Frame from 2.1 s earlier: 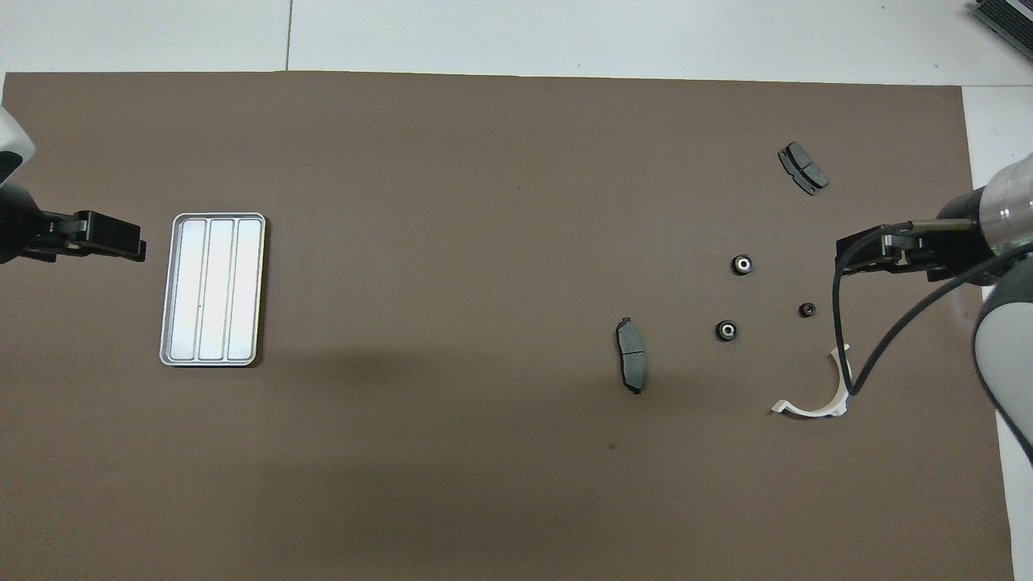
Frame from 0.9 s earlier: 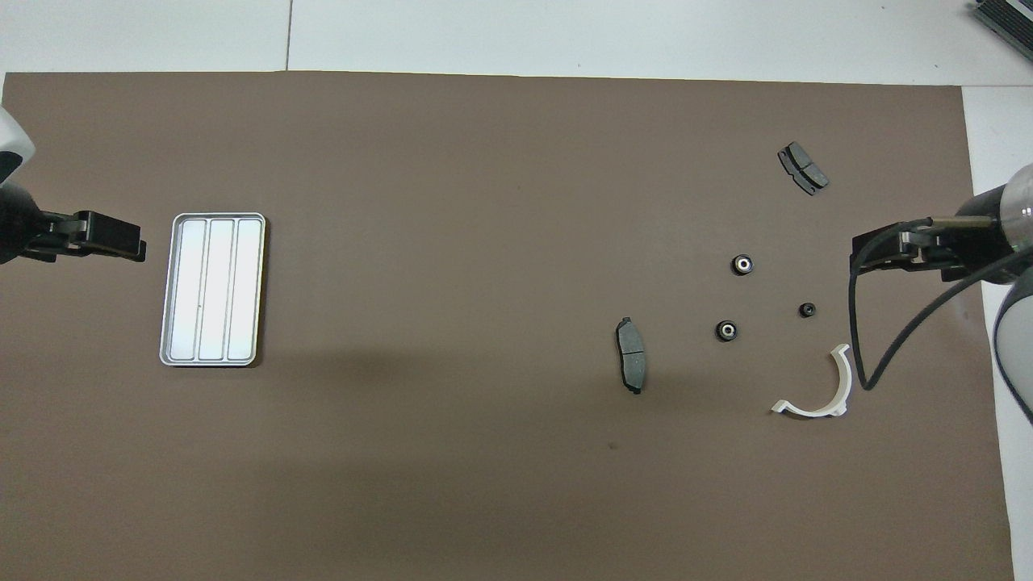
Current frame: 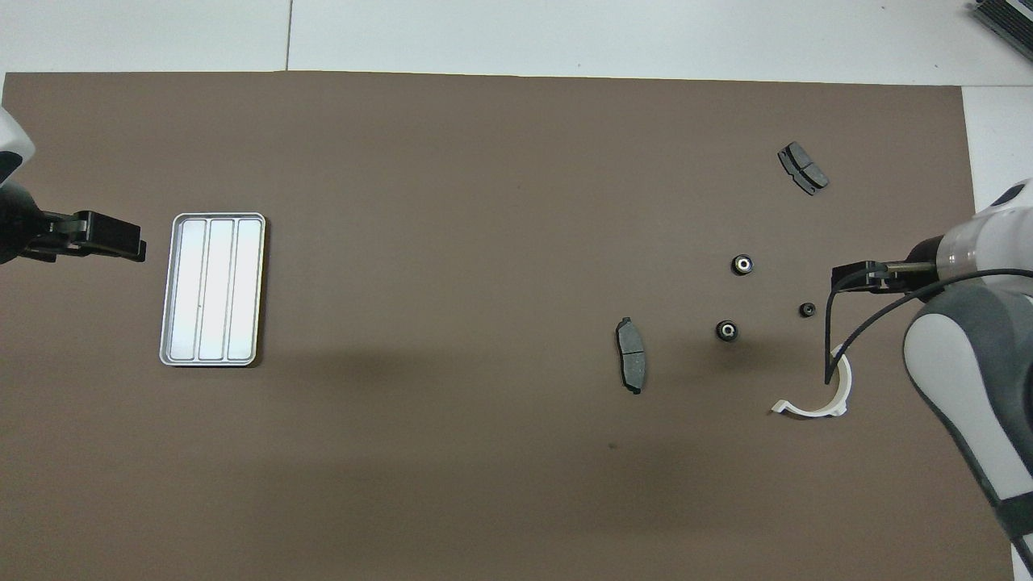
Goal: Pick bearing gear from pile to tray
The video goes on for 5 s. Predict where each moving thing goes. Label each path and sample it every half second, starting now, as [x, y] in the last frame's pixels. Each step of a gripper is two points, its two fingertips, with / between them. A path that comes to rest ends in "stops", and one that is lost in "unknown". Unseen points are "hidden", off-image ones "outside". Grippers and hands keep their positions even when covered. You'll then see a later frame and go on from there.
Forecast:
small black gear: [807, 310] [807, 310] [807, 310] [807, 310] [807, 310] hidden hidden hidden hidden hidden [508, 305]
robot's left gripper: [133, 249]/[47, 250] [135, 249]/[49, 249] [141, 251]/[55, 250] [134, 250]/[48, 250] [132, 249]/[46, 249] [162, 240]/[77, 237] [223, 253]/[141, 254] [283, 250]/[207, 250] [322, 245]/[251, 248] [362, 228]/[296, 238] [462, 251]/[400, 263]
robot's right gripper: [899, 291]/[832, 289] [865, 299]/[807, 298] [836, 301]/[792, 301] [821, 316]/[790, 315] [813, 309]/[800, 309] [800, 279]/[786, 279] [672, 274]/[658, 272] [566, 293]/[553, 290] [520, 310]/[502, 306] [606, 272]/[549, 258] [724, 290]/[665, 280]

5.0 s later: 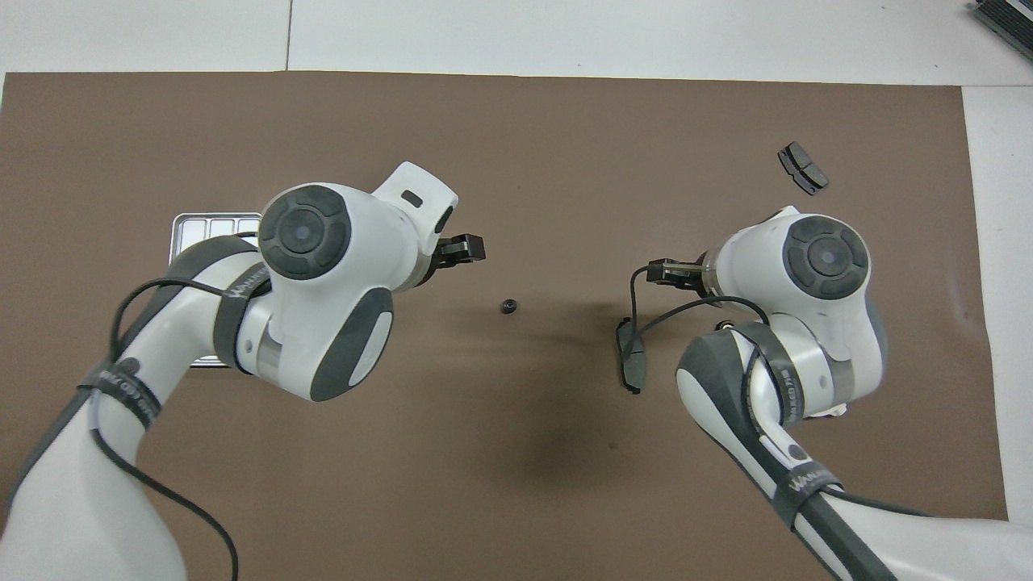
small black gear: [508, 305] [508, 305] [508, 305] hidden hidden hidden hidden hidden hidden hidden [209, 274]
black bearing gear with silver centre: [726, 331] [726, 331] [726, 331] [726, 331] [726, 330] [723, 320] [717, 307] hidden hidden hidden hidden
robot's left gripper: [459, 250]/[397, 262] [503, 259]/[447, 267] [521, 277]/[471, 281] [525, 294]/[482, 296] [522, 295]/[491, 296] [519, 300]/[498, 301] [502, 288]/[488, 289] [429, 242]/[414, 245] [317, 232]/[301, 233] [219, 252]/[204, 251] [207, 271]/[187, 269]
robot's right gripper: [721, 289]/[663, 279] [791, 317]/[732, 312] [767, 324]/[712, 322] [739, 325]/[693, 325] [728, 322]/[709, 322] [728, 306]/[708, 306] [721, 295]/[700, 294] [672, 294]/[651, 292] [576, 289]/[555, 284] [497, 318]/[476, 313] [499, 329]/[461, 319]

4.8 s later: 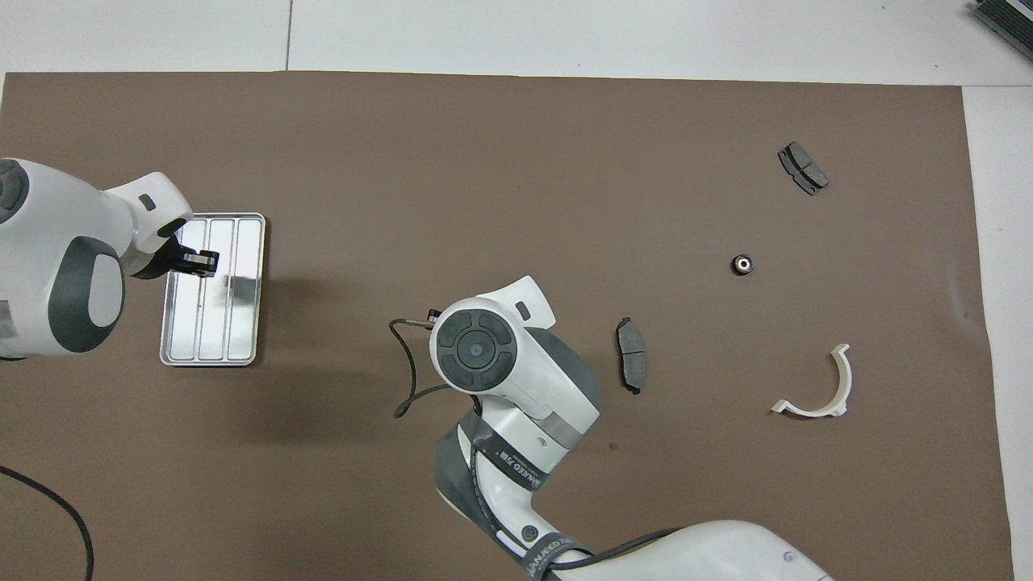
black bearing gear with silver centre: hidden hidden [481, 342] [481, 342] hidden hidden hidden hidden hidden hidden [195, 324]
robot's left gripper: [204, 269]/[189, 268] [222, 270]/[172, 263] [330, 264]/[277, 264] [459, 295]/[412, 302] [495, 329]/[461, 334] [490, 339]/[469, 342] [485, 329]/[465, 332] [380, 264]/[359, 270] [266, 263]/[244, 264] [207, 302]/[186, 298] [197, 318]/[155, 306]
robot's right gripper: [490, 330]/[465, 324] [539, 301]/[481, 284] [652, 252]/[593, 240] [745, 238]/[687, 231] [763, 258]/[708, 252] [768, 268]/[723, 262] [750, 259]/[730, 256] [674, 243]/[653, 239] [559, 289]/[538, 285] [521, 324]/[500, 321] [573, 290]/[516, 277]

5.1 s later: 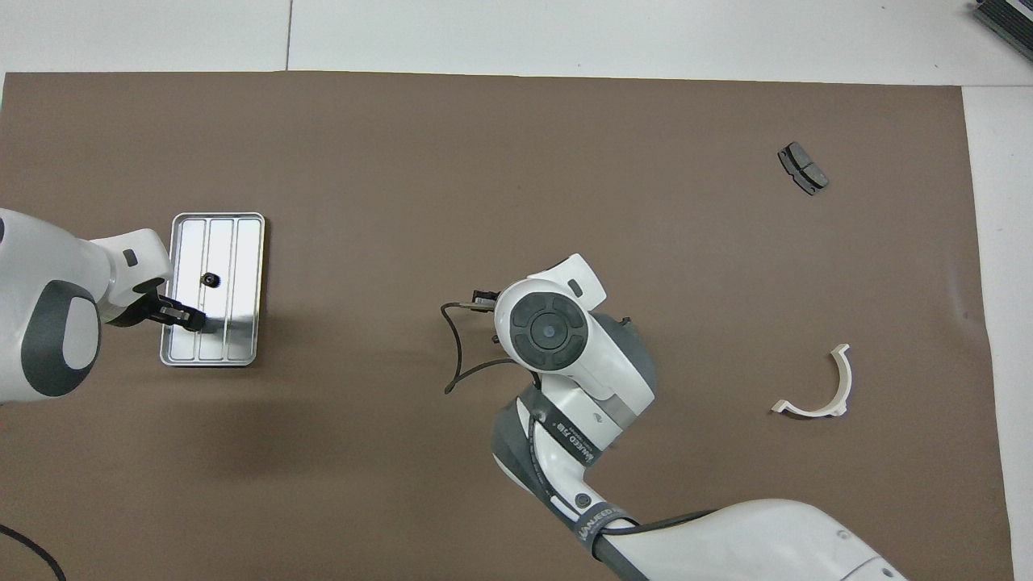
black bearing gear with silver centre: hidden [512, 324] [512, 324] [512, 324] [512, 324] hidden hidden hidden hidden hidden [229, 265]
robot's left gripper: [201, 318]/[154, 304] [329, 301]/[270, 297] [471, 315]/[414, 318] [513, 306]/[465, 304] [518, 302]/[477, 299] [529, 320]/[491, 315] [530, 330]/[497, 325] [509, 318]/[488, 316] [372, 237]/[350, 241] [247, 240]/[225, 240] [227, 267]/[198, 266]
robot's right gripper: [587, 281]/[530, 269] [736, 231]/[671, 214] [878, 271]/[796, 256] [960, 262]/[870, 249] [932, 274]/[846, 263] [935, 286]/[848, 276] stops

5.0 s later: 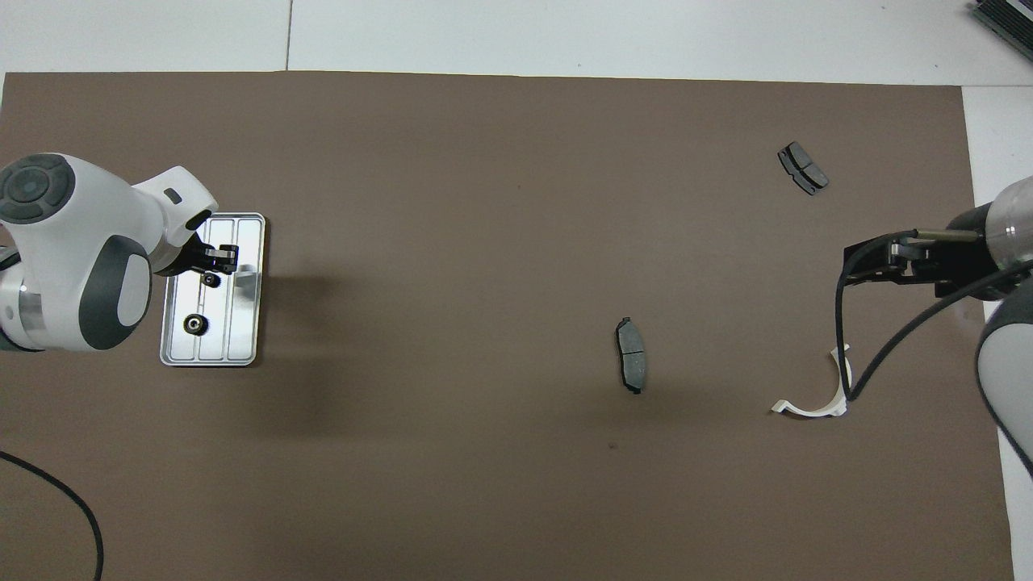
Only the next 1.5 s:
robot's left gripper: [226, 267]/[198, 266] [239, 260]/[177, 257] [208, 240]/[137, 240] [143, 248]/[55, 250]

